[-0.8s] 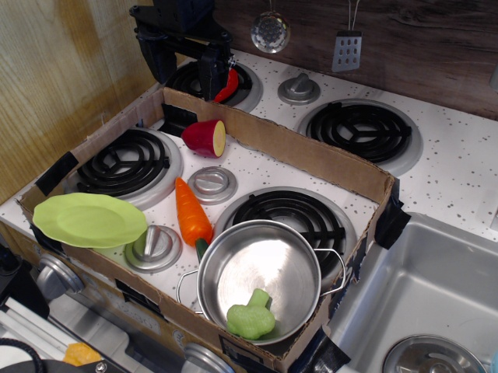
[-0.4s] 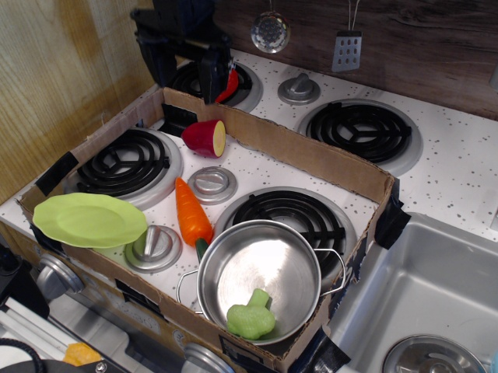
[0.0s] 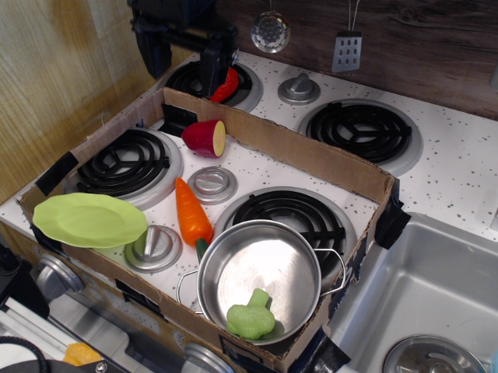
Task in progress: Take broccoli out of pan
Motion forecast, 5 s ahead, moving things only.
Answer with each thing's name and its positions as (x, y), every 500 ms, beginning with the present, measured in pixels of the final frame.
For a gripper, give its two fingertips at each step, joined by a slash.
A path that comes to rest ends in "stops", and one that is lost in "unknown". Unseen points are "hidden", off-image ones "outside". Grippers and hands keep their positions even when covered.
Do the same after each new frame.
green toy broccoli: (251, 317) (251, 317) (251, 317) (251, 317) (251, 317) (254, 318) (261, 320) (261, 302) (245, 241) (237, 179) (241, 148)
black robot gripper: (156, 78)/(209, 96) (167, 141)/(237, 154) (184, 200)/(265, 211) (206, 246)/(284, 256) (220, 281)/(293, 285) (222, 309)/(297, 306) (231, 325)/(297, 319) (231, 308)/(293, 306) (214, 244)/(278, 247) (208, 181)/(267, 187) (218, 147)/(268, 158)

